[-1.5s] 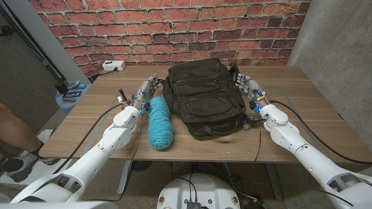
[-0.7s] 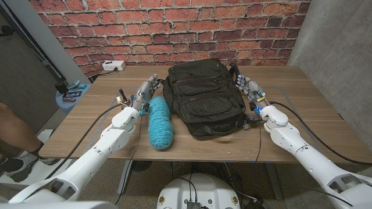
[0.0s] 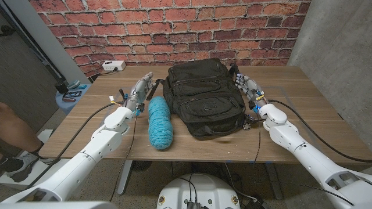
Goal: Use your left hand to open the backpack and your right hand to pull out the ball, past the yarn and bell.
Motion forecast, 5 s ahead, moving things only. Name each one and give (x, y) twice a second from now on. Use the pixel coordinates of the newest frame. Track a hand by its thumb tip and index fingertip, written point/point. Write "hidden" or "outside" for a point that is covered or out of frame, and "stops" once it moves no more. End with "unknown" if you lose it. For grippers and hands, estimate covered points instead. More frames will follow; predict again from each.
left hand: (153, 85)/(152, 73) (151, 83)/(151, 70) (149, 81)/(150, 68) (153, 79)/(153, 68) (157, 77)/(157, 68) (161, 76)/(160, 69) (161, 79)/(163, 70) (165, 82)/(165, 71) (170, 83)/(169, 71) (174, 87)/(173, 73) (175, 92)/(173, 75)
right hand: (235, 84)/(238, 74) (236, 83)/(239, 73) (237, 82)/(241, 73) (238, 82)/(243, 72) (240, 81)/(244, 71) (242, 80)/(246, 70) (243, 78)/(248, 68) (244, 77)/(249, 67) (245, 78)/(251, 67) (248, 78)/(253, 67) (250, 78)/(256, 67)

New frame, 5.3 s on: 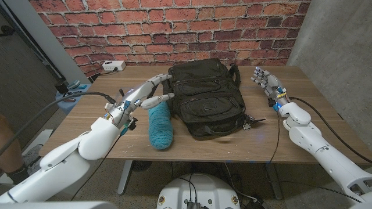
left hand: (174, 95)/(171, 76) (175, 98)/(173, 77) (175, 100)/(175, 77) (178, 105)/(179, 80) (181, 109)/(183, 84) (182, 115)/(185, 89) (182, 119)/(186, 93) (183, 121)/(188, 96) (183, 122)/(189, 98) (183, 122)/(189, 100) (184, 123)/(190, 101)
right hand: (252, 78)/(257, 67) (254, 78)/(261, 67) (257, 77)/(264, 67) (258, 78)/(265, 67) (259, 78)/(266, 67) (260, 78)/(268, 68) (261, 78)/(270, 68) (262, 79)/(271, 69) (263, 80)/(272, 70) stops

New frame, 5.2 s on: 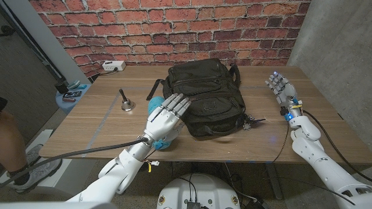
left hand: (184, 123)/(191, 102) (186, 123)/(192, 102) (188, 123)/(194, 102) (188, 122)/(193, 104) (188, 118)/(190, 106) (187, 115)/(188, 105) (188, 111)/(188, 101) (186, 106)/(187, 97) (185, 99)/(186, 90) (185, 92)/(184, 84) (184, 86)/(183, 78)

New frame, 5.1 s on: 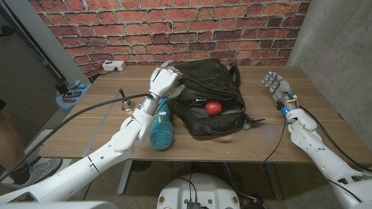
left hand: (184, 85)/(183, 77) (184, 81)/(182, 73) (182, 77)/(180, 68) (179, 72)/(177, 64) (180, 69)/(177, 61) (182, 65)/(177, 59) (182, 63)/(177, 58) (182, 61)/(177, 57) stops
right hand: (262, 81)/(270, 73) (261, 82)/(269, 73) (259, 82)/(267, 73) (256, 84)/(264, 74) (254, 85)/(261, 75) (253, 86)/(260, 76) (253, 87)/(259, 77) (253, 89)/(258, 78) (253, 90)/(257, 80) (252, 92)/(255, 81) (251, 94)/(252, 83)

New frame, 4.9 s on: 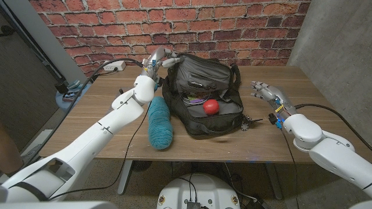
right hand: (252, 94)/(252, 82) (250, 95)/(250, 83) (248, 95)/(247, 83) (242, 93)/(243, 84) (233, 89)/(236, 85) (227, 91)/(231, 86) (221, 93)/(225, 87) (217, 94)/(221, 88) (214, 96)/(218, 89) (213, 100)/(216, 92) (211, 103)/(213, 93)

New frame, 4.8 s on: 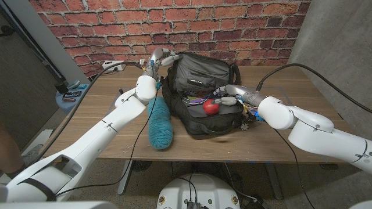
left hand: (181, 56)/(176, 54) (178, 56)/(173, 55) (176, 57)/(171, 55) stops
right hand: (212, 102)/(214, 93) (210, 104)/(212, 94) (208, 106)/(210, 95) (206, 107)/(207, 95) (205, 108)/(205, 95) (205, 110)/(205, 97) (205, 113)/(205, 98) stops

